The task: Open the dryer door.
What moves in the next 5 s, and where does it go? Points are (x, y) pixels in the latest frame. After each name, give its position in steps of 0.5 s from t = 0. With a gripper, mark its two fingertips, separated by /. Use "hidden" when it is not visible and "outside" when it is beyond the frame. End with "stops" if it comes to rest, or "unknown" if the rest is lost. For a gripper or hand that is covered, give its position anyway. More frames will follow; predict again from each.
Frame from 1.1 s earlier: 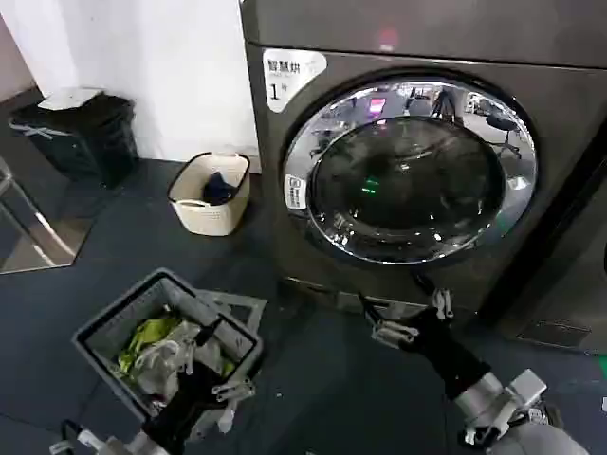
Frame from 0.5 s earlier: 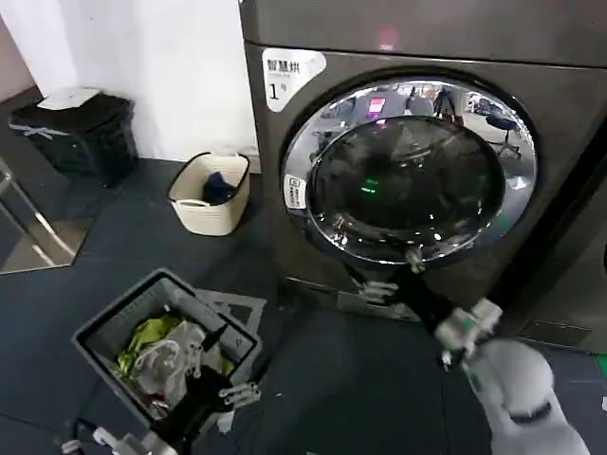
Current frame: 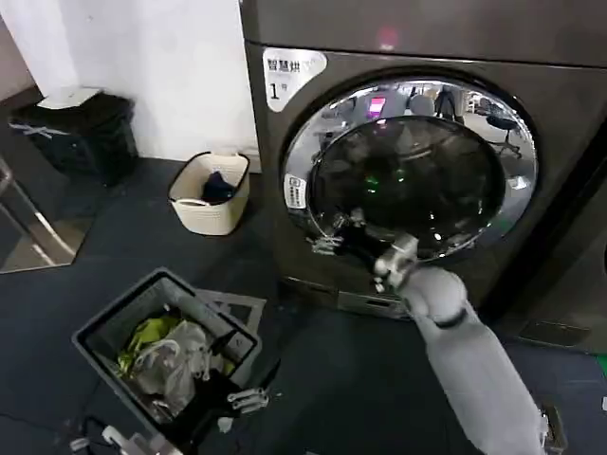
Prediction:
round chrome-rimmed glass dryer door: (410, 172) (410, 172) (409, 182) (409, 199) (418, 217) (429, 234) (461, 256) (521, 284) (571, 302) (587, 295) (591, 291)
left gripper: (236, 330)/(280, 360) (234, 326)/(280, 354) (222, 300)/(265, 322) (204, 258)/(241, 273) (251, 249)/(281, 273) (314, 247)/(338, 284) (384, 254)/(405, 302) (465, 275)/(487, 329) (542, 298)/(569, 356) (561, 290)/(590, 344) (527, 273)/(557, 320)
right gripper: (299, 226)/(338, 202) (278, 220)/(314, 191) (278, 253)/(311, 212) (288, 311)/(314, 252) (372, 325)/(394, 264) (475, 329)/(493, 270) (537, 332)/(553, 274) outside outside outside outside

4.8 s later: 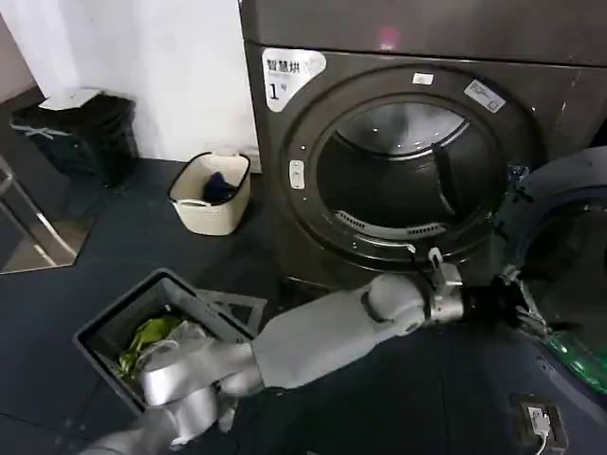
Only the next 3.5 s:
left gripper: (552, 278)/(582, 326) (490, 266)/(519, 312) (428, 254)/(455, 298) (333, 261)/(357, 305) (224, 295)/(233, 343) (158, 315)/(150, 363) (139, 319)/(126, 366) (133, 318)/(121, 365)

